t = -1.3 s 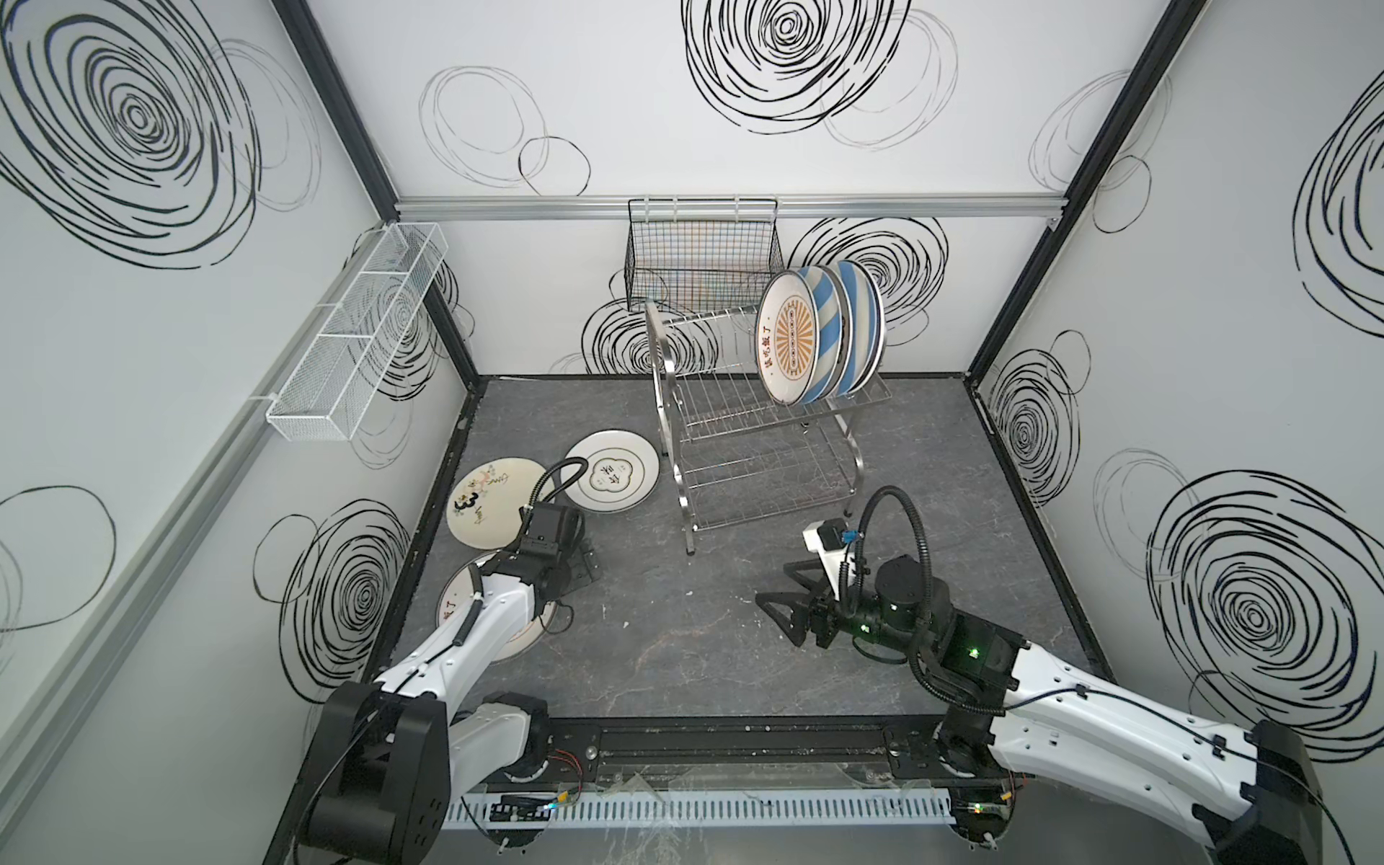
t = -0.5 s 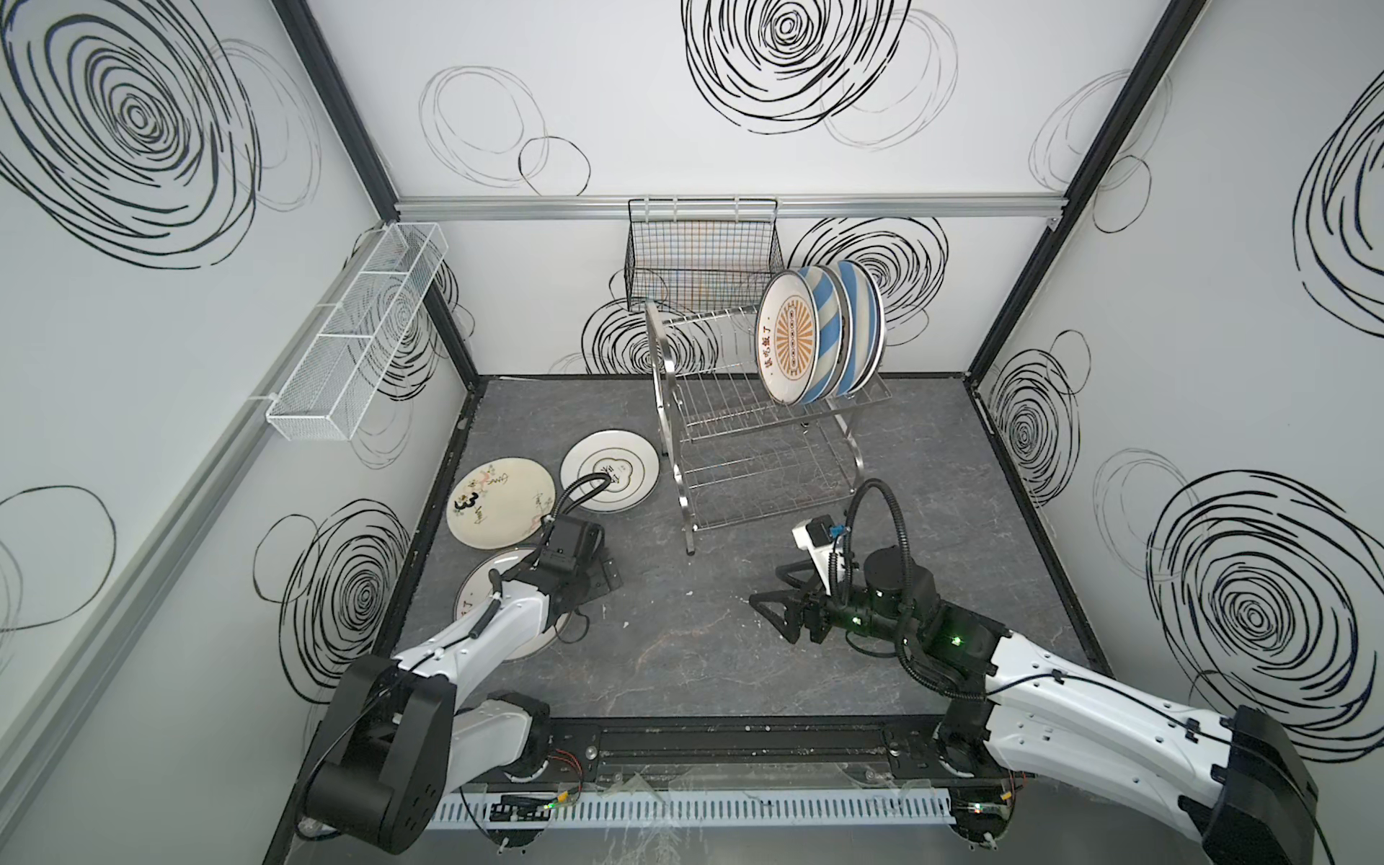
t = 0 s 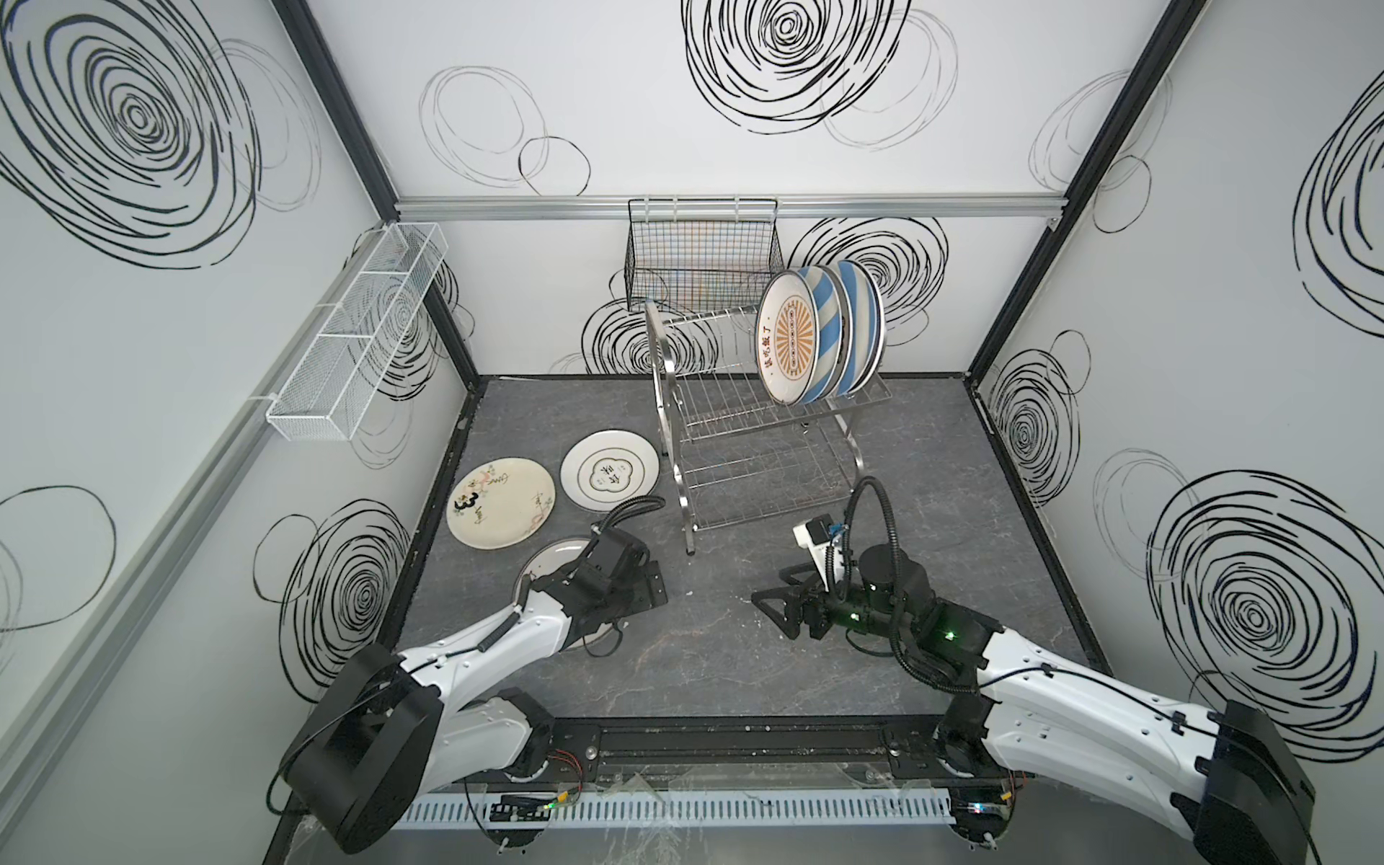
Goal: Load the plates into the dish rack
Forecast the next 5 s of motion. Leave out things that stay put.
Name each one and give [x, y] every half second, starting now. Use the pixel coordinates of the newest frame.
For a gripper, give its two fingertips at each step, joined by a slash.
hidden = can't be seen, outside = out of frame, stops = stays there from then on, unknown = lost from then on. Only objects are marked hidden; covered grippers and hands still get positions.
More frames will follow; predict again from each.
orange sunburst plate: [571, 593] [587, 595] [603, 597] [619, 599] [637, 606] [653, 611] [664, 614] [674, 613] [708, 598] [751, 521] [774, 376]
robot's left gripper: [619, 595]/[665, 580] [677, 598]/[725, 590] [572, 539]/[619, 518] [574, 552]/[618, 533] [586, 568]/[628, 549] [603, 584]/[645, 568] [618, 590]/[658, 575] [619, 592]/[658, 580] [610, 509]/[654, 501] [584, 498]/[627, 490] [589, 503]/[631, 496]
robot's right gripper: [753, 598]/[781, 576] [771, 586]/[801, 573] [747, 626]/[775, 615] [716, 614]/[745, 609] [707, 615]/[734, 613] [690, 607]/[713, 607] [694, 608]/[707, 609] [700, 607]/[704, 607] [739, 595]/[743, 595] [807, 519]/[811, 518] [818, 385]/[824, 384]

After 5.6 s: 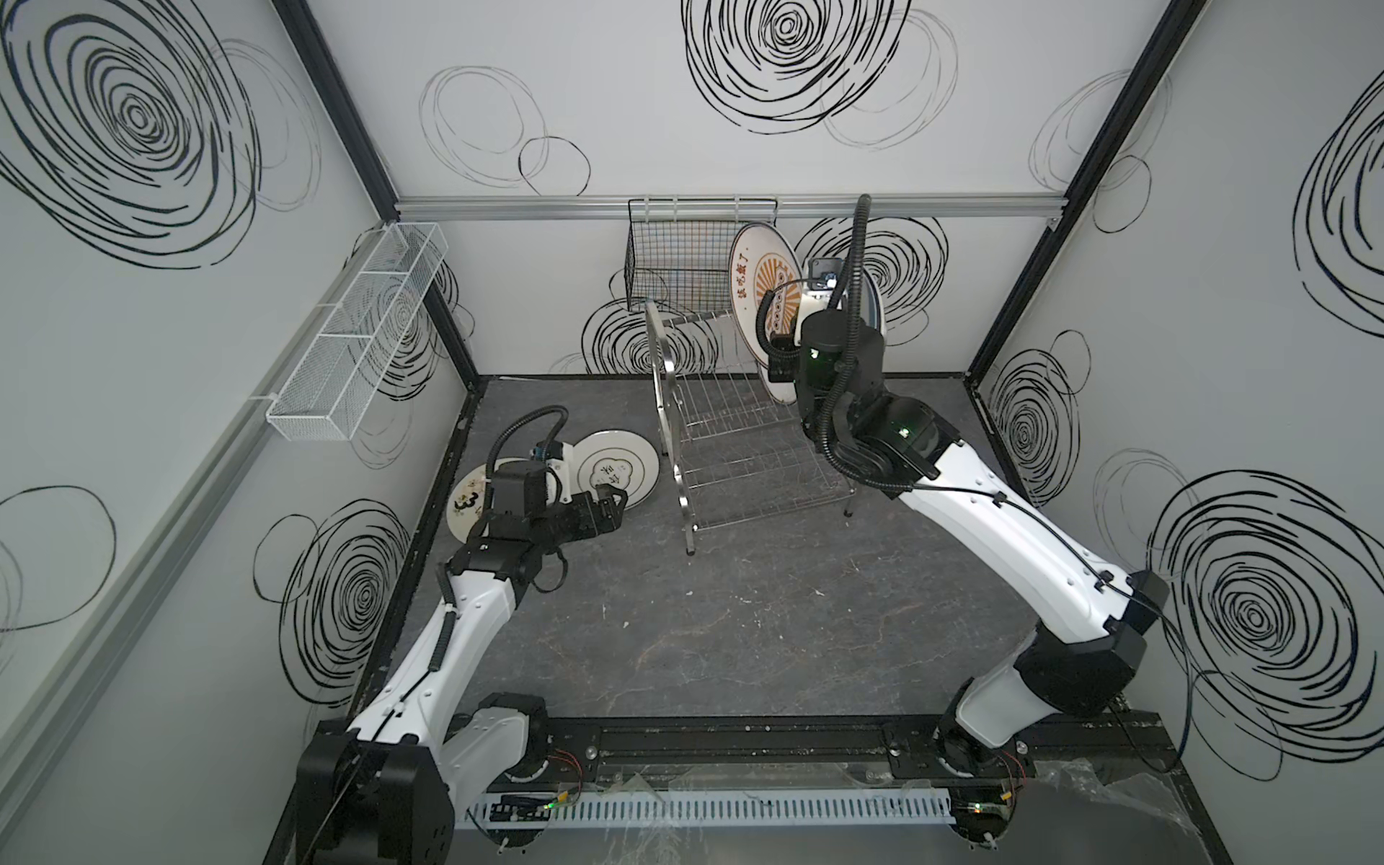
orange sunburst plate: [765, 298] [759, 288] [763, 290] [761, 298] [761, 316] [767, 331] stops
robot's left gripper: [582, 502]/[625, 494] [577, 501]/[619, 492] [579, 502]/[620, 493] [577, 501]/[618, 492] [578, 503]/[619, 493] [578, 503]/[619, 493] [577, 503]/[618, 492] [571, 502]/[614, 491] [596, 509]/[644, 504] [600, 487]/[645, 475] [598, 483]/[641, 470]
robot's right gripper: [801, 311]/[809, 311] [792, 300]/[799, 300] [794, 300]/[801, 300] [792, 306]/[799, 306] [789, 320]/[796, 321] [778, 331]/[799, 332] [774, 326]/[815, 326] [783, 372]/[830, 358] [779, 564]/[810, 534] [782, 599]/[808, 572] [782, 607]/[807, 581]

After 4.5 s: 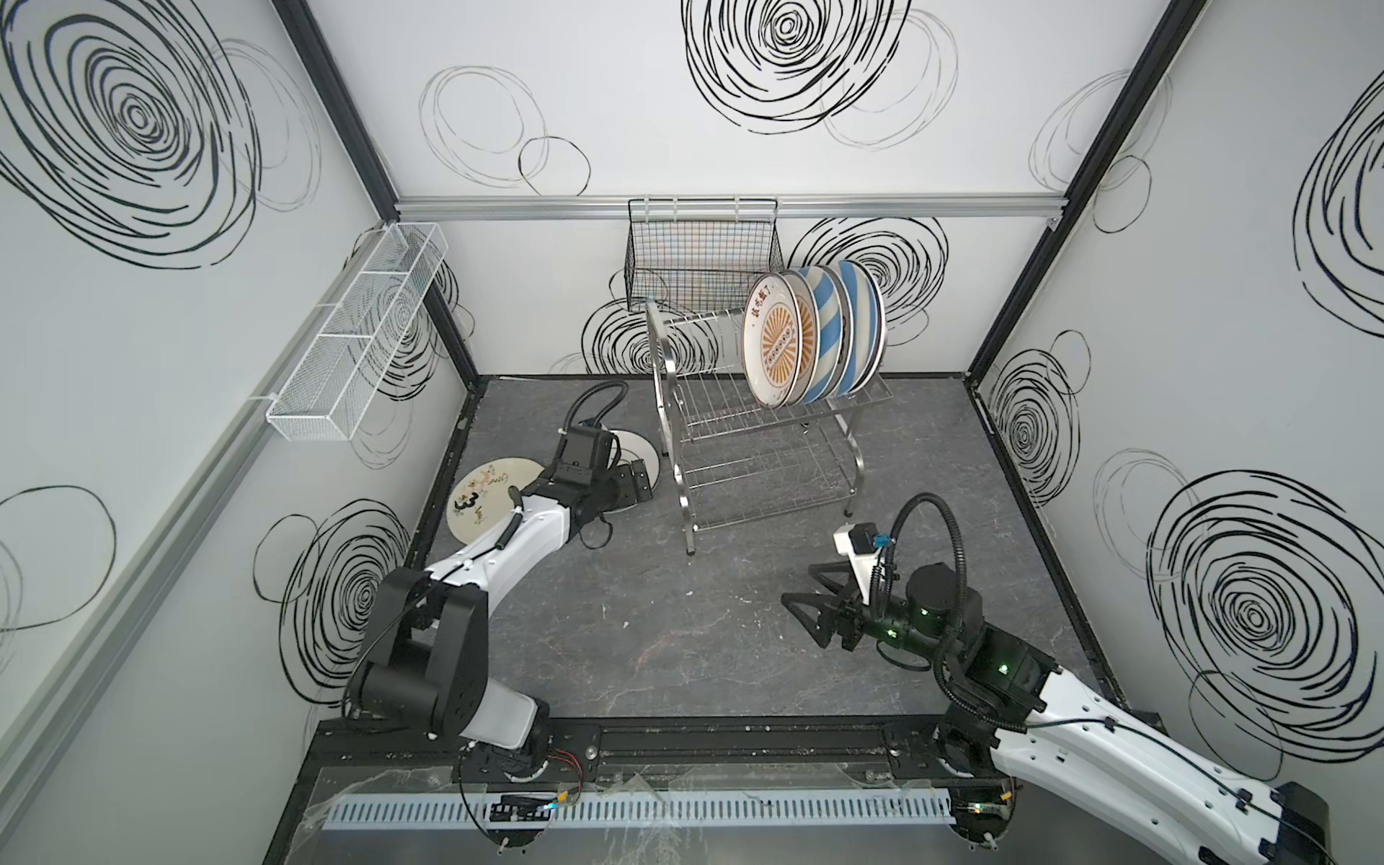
white plate with black emblem: [610, 469] [610, 469] [610, 469] [610, 471] [611, 501] [624, 541] [645, 584] [660, 621] stops
robot's left gripper: [600, 486]/[645, 474] [598, 483]/[640, 470] [599, 480]/[641, 468] [605, 489]/[647, 477] [621, 518]/[663, 506] [640, 564]/[682, 552] [683, 604]/[725, 599] [711, 606]/[757, 609] [607, 555]/[652, 542] [603, 589]/[646, 573] [613, 593]/[654, 579]
robot's right gripper: [781, 600]/[808, 573] [781, 606]/[807, 581] [780, 607]/[806, 582] [781, 606]/[808, 582] [782, 606]/[810, 582] [782, 607]/[811, 581] [786, 590]/[816, 574] [778, 596]/[807, 586] [742, 617]/[772, 604] [714, 633]/[740, 625] [703, 625]/[727, 620]

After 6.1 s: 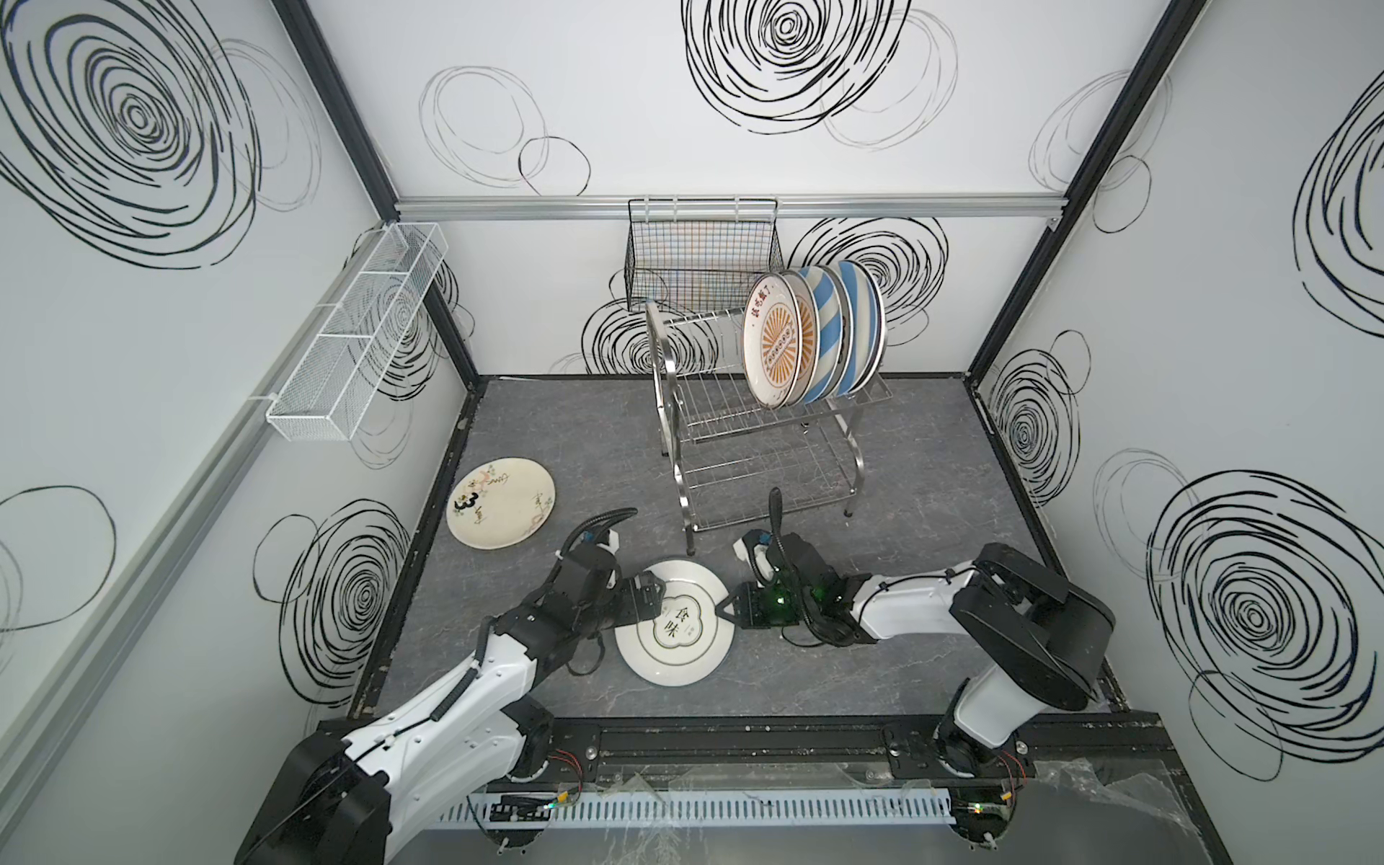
white plate with black emblem: [672, 623] [694, 608] [731, 545] [752, 442] [752, 335] [745, 301] [739, 301] [737, 311] [741, 321] [746, 332] [753, 341]
robot's left gripper: [625, 593]/[668, 585] [620, 548]/[664, 541] [566, 505]/[610, 494] [563, 505]/[608, 495] [567, 504]/[611, 495] stops
robot's right gripper: [716, 612]/[720, 613] [739, 598]/[742, 598] [782, 538]/[786, 537] [815, 430]/[820, 429] [792, 326]/[797, 325] [788, 308]/[793, 308] [777, 310]/[783, 310] [774, 315]/[779, 315] [773, 324]/[779, 324] [767, 330]/[782, 331] [766, 321]/[799, 324]

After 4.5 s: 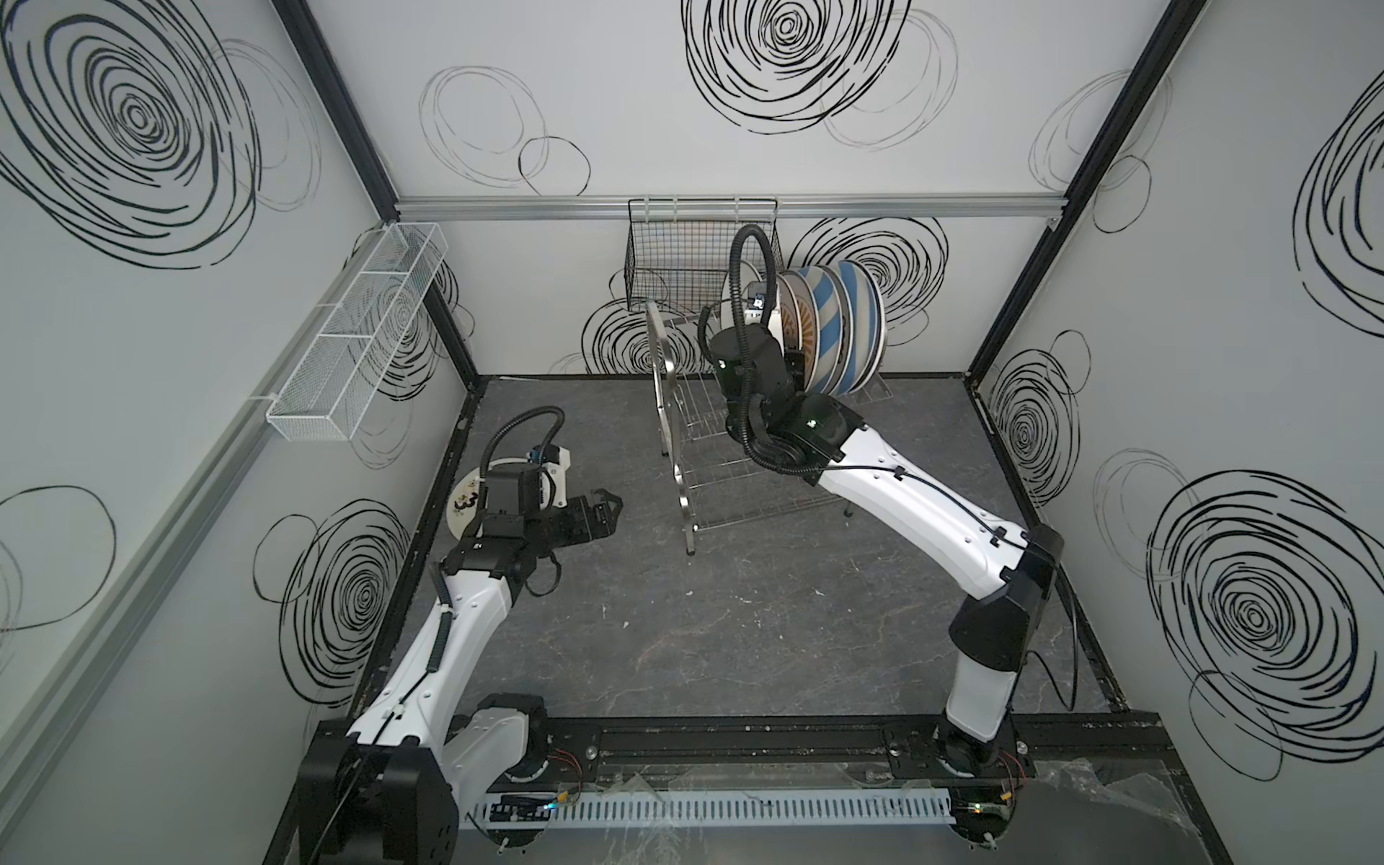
cream floral plate: [499, 502] [499, 502] [499, 502] [499, 502] [499, 502] [499, 502] [499, 502] [499, 502] [523, 513] [556, 531] [597, 563]
robot's left gripper: [577, 509]/[621, 501] [575, 509]/[618, 500] [561, 508]/[605, 497] [542, 512]/[590, 498] [537, 494]/[586, 477] [531, 489]/[578, 470] [534, 496]/[577, 477] [539, 500]/[580, 480] [564, 520]/[605, 499] [594, 548]/[635, 528] [634, 589]/[676, 574]
robot's right gripper: [767, 330]/[782, 331] [765, 321]/[799, 323] [748, 363]/[807, 347] [742, 539]/[778, 496] [748, 614]/[772, 569] [759, 625]/[781, 580] [767, 623]/[789, 579] [765, 623]/[787, 581] [765, 623]/[787, 581] [771, 617]/[795, 578] [776, 605]/[803, 572]

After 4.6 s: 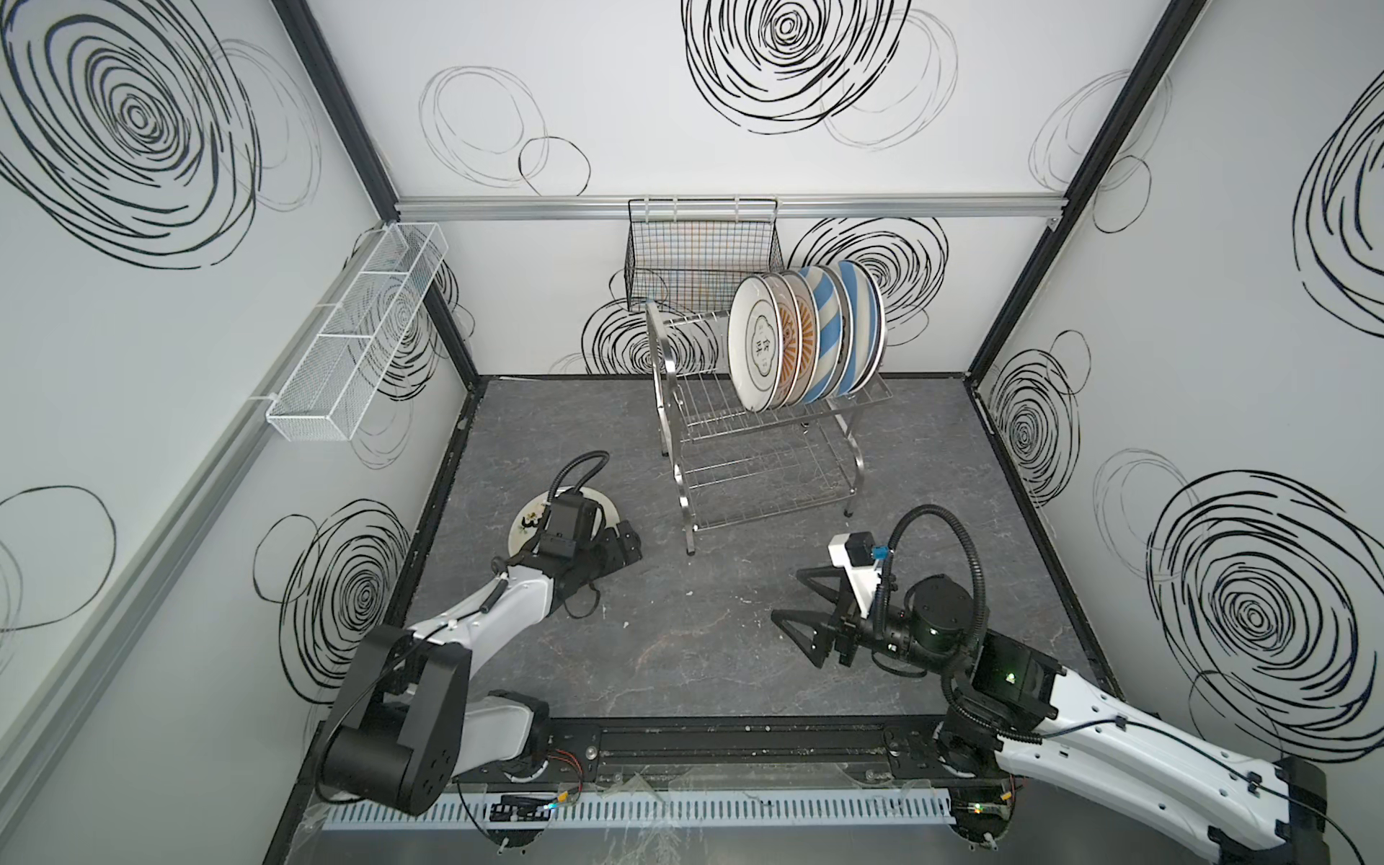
cream floral plate: [564, 536] [606, 570] [637, 596] [640, 599] [641, 601] [645, 606] [651, 611] [671, 612] [711, 596] [749, 505] [760, 408]
robot's left gripper: [599, 556]/[640, 536] [644, 595]/[685, 582] [685, 612]/[730, 606] [592, 551]/[637, 532] [592, 563]/[636, 545] [601, 569]/[642, 552] [604, 578]/[645, 560] [610, 571]/[652, 556] [589, 492]/[634, 480] [559, 495]/[604, 482] [563, 512]/[607, 500]
robot's right gripper: [772, 615]/[796, 577] [780, 599]/[808, 570] [781, 604]/[809, 593] [736, 623]/[759, 619] [691, 611]/[711, 610] [680, 601]/[698, 604] [690, 602]/[696, 604] [706, 604]/[709, 605] [753, 591]/[756, 590] [811, 502]/[815, 500] [805, 379]/[812, 377]

